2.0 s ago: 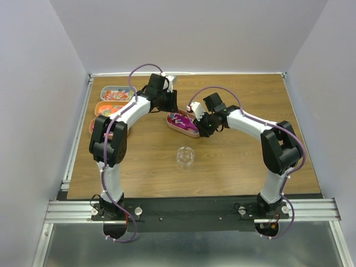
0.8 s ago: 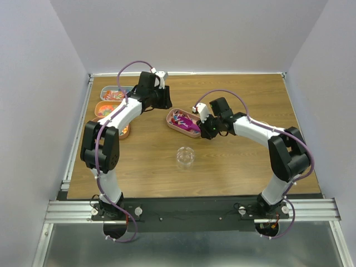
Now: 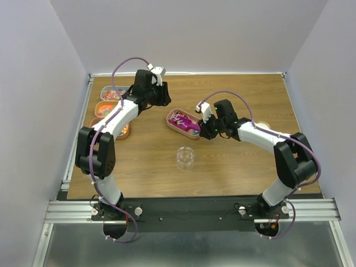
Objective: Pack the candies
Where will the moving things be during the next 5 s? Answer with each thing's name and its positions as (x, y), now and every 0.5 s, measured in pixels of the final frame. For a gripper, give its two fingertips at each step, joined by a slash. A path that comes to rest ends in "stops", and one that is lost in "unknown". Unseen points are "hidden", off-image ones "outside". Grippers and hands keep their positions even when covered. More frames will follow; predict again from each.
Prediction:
clear round jar: (185, 157) (185, 157) (185, 157) (185, 157) (185, 157) (182, 152) (180, 146) (177, 140) (175, 138) stops
robot's left gripper: (163, 99)/(170, 100) (163, 99)/(170, 100) (162, 101)/(169, 102) (171, 141)/(179, 144) (174, 147)/(182, 150) (174, 147)/(177, 148) (169, 139)/(170, 139) (169, 134)/(169, 134) (165, 130)/(166, 130) (159, 126)/(165, 128) (130, 106)/(149, 106)

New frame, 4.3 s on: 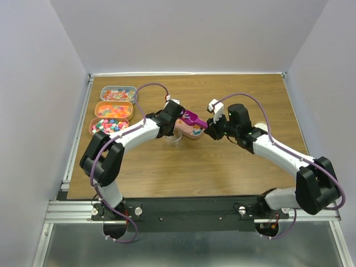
purple scoop: (195, 120) (192, 126) (189, 132) (186, 136) (186, 136) (186, 135) (186, 133) (185, 132) (185, 133) (185, 128) (181, 122)
robot's left gripper: (163, 130)/(166, 131) (141, 110)/(157, 111) (124, 110)/(142, 109) (121, 105)/(140, 104) (121, 104)/(140, 104) (120, 104)/(140, 104) (120, 104)/(140, 104) (120, 104)/(140, 104) (120, 104)/(140, 104) (130, 103)/(149, 105) (152, 109)/(166, 113)
robot's right gripper: (205, 131)/(207, 128) (204, 133)/(207, 130) (203, 140)/(205, 137) (200, 145)/(202, 141) (201, 142)/(203, 139) (200, 142)/(202, 139) (199, 141)/(201, 137) (199, 137)/(202, 133) (201, 140)/(203, 136) (202, 137)/(204, 133) (196, 135)/(199, 131)

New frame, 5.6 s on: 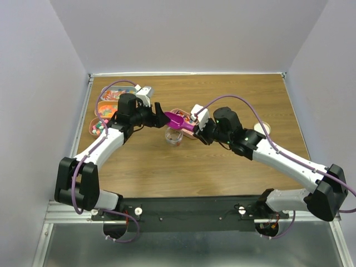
purple scoop: (181, 123) (180, 124) (179, 126) (179, 127) (179, 128) (179, 129) (179, 126) (184, 118) (191, 122) (196, 127) (196, 126)
robot's left gripper: (159, 117)/(170, 119) (162, 116)/(170, 118) (162, 116)/(168, 118) (164, 116)/(168, 117) (165, 121)/(168, 121) (165, 121)/(168, 122) (164, 121)/(168, 121) (160, 111)/(169, 112) (157, 104)/(169, 104) (166, 106)/(177, 107) (169, 111)/(180, 111)
robot's right gripper: (193, 134)/(196, 130) (193, 138)/(196, 134) (194, 140)/(196, 136) (195, 142)/(197, 138) (194, 139)/(197, 135) (194, 140)/(196, 136) (194, 141)/(196, 137) (201, 126)/(204, 122) (207, 129)/(209, 126) (209, 134)/(211, 131) (207, 133)/(210, 130)

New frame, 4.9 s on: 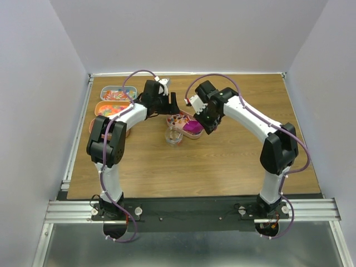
purple scoop: (196, 127) (193, 124) (191, 124) (190, 124) stops
robot's left gripper: (168, 110)/(179, 111) (172, 112)/(182, 112) (174, 112)/(183, 112) (173, 112)/(183, 112) (174, 112)/(183, 112) (174, 112)/(184, 112) (174, 112)/(183, 112) (174, 112)/(184, 111) (171, 107)/(181, 106) (168, 102)/(178, 102) (162, 98)/(173, 98)
robot's right gripper: (208, 133)/(211, 130) (205, 133)/(208, 130) (203, 134)/(206, 131) (202, 137)/(205, 134) (202, 133)/(205, 130) (203, 134)/(206, 131) (202, 136)/(205, 133) stops

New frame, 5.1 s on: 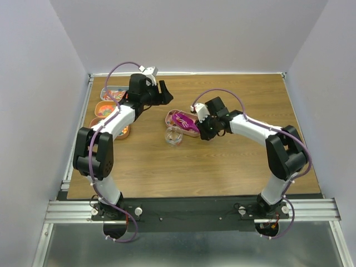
purple scoop: (189, 123) (190, 118) (186, 123) (186, 131) (184, 134) (185, 134) (187, 133) (189, 131) (193, 121) (198, 125) (198, 126)
robot's left gripper: (161, 97)/(172, 97) (154, 92)/(166, 92) (134, 88)/(151, 88) (116, 100)/(136, 97) (110, 100)/(130, 96) (107, 100)/(128, 96) (106, 100)/(126, 96) (105, 100)/(126, 96) (117, 98)/(136, 97) (151, 99)/(167, 101) (162, 105)/(176, 107)
robot's right gripper: (202, 138)/(204, 135) (204, 134)/(207, 131) (204, 135)/(207, 132) (208, 145)/(210, 141) (208, 146)/(210, 141) (209, 146)/(210, 142) (210, 142)/(211, 137) (210, 140)/(211, 135) (213, 133)/(215, 128) (214, 133)/(216, 129) (217, 135)/(220, 131)

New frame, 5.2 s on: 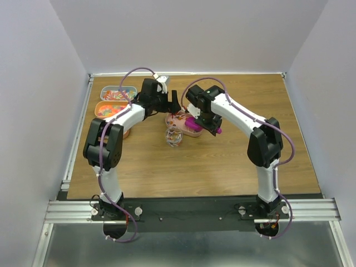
purple scoop: (197, 125) (196, 122) (193, 122) (192, 121) (191, 121) (189, 120) (188, 118) (189, 119) (190, 120) (188, 122) (188, 123)
robot's left gripper: (166, 106)/(180, 108) (171, 111)/(184, 111) (171, 112)/(184, 112) (168, 112)/(181, 111) (162, 106)/(170, 106) (159, 113)/(168, 113) (164, 116)/(171, 116) (157, 102)/(162, 102) (160, 114)/(163, 114) (162, 116)/(165, 116) (162, 116)/(166, 116)
robot's right gripper: (215, 135)/(217, 131) (211, 131)/(214, 128) (209, 132)/(211, 129) (208, 133)/(210, 129) (207, 132)/(210, 129) (207, 131)/(209, 128) (203, 129)/(205, 126) (206, 131)/(208, 128) (206, 130)/(208, 127) (204, 132)/(206, 129) (208, 133)/(210, 129)

